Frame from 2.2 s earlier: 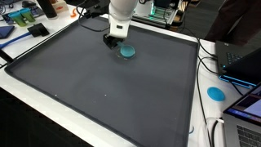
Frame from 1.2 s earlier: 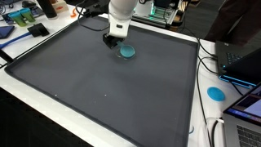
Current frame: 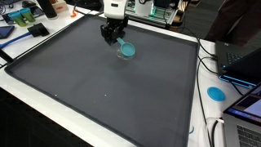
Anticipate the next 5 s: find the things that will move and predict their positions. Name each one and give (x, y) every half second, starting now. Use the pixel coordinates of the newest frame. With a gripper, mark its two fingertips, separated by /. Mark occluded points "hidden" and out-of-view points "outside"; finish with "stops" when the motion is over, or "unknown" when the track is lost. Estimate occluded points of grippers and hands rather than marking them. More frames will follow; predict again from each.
teal measuring scoop: (127, 49) (129, 45) (131, 41) (132, 41) (145, 37) (154, 35) (156, 37) (155, 42) (151, 47) (145, 50) (138, 53)
gripper: (111, 40)/(118, 35) (113, 37)/(121, 33) (116, 32)/(124, 29) (116, 32)/(124, 29) (129, 25)/(138, 23) (138, 18)/(148, 18) (143, 19)/(153, 20) (143, 24)/(154, 26) (141, 28)/(152, 31) (137, 31)/(148, 34) (131, 35)/(143, 37)

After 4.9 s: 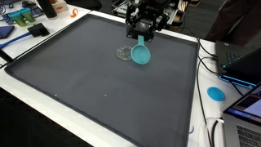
teal measuring scoop: (141, 53) (131, 54) (118, 55) (108, 54) (106, 50) (108, 45) (109, 40) (114, 37) (119, 35) (125, 35) (128, 34)
gripper: (132, 34)/(144, 36) (125, 36)/(138, 39) (115, 38)/(128, 40) (108, 40)/(120, 40) (106, 38)/(118, 38) (106, 34)/(117, 33) (107, 32)/(118, 30) (110, 29)/(120, 28) (114, 29)/(125, 27) (118, 29)/(129, 27) (120, 28)/(131, 26)

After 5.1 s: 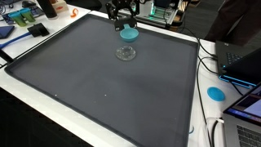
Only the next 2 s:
teal measuring scoop: (129, 34) (133, 33) (137, 31) (139, 25) (141, 18)
gripper: (120, 28)/(131, 26) (122, 26)/(133, 24) (126, 22)/(137, 21) (130, 16)/(141, 15) (128, 6)/(141, 6)

